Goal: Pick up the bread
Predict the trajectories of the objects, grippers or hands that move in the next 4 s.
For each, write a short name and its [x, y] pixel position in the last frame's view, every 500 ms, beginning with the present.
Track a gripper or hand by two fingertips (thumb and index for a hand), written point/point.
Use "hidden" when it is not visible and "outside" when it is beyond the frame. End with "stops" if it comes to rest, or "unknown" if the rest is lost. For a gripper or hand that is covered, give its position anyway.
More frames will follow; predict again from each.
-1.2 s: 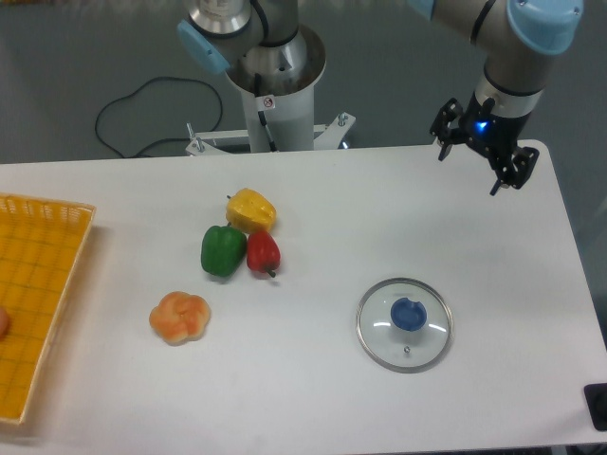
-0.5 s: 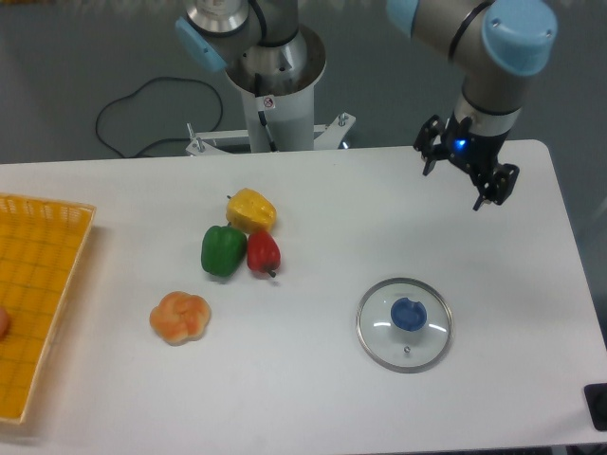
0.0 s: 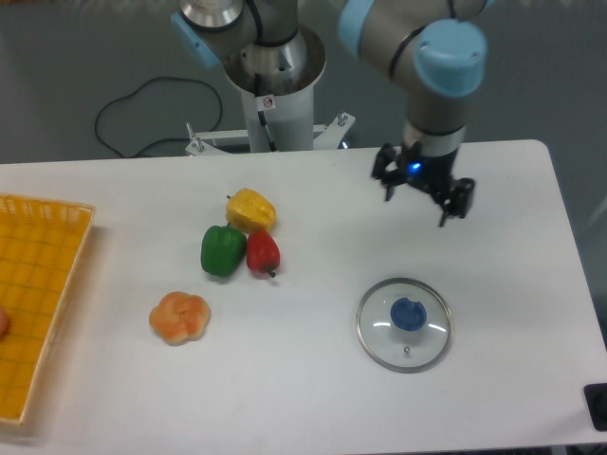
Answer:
black saucepan with blue handle: hidden hidden hidden hidden [380, 384] [398, 311] [386, 291] [381, 292] [376, 292]
human hand: outside outside outside outside outside [325, 390]/[310, 394] [314, 373]/[300, 380] [309, 374]/[296, 381] [304, 374]/[292, 383]
gripper: [443, 222]/[392, 200] [369, 251]/[317, 236] [281, 300]/[231, 285] [229, 322]/[185, 303] [222, 325]/[181, 305] [217, 326]/[186, 310] [202, 319]/[202, 319] [198, 316]/[198, 316] [187, 309]/[187, 309]

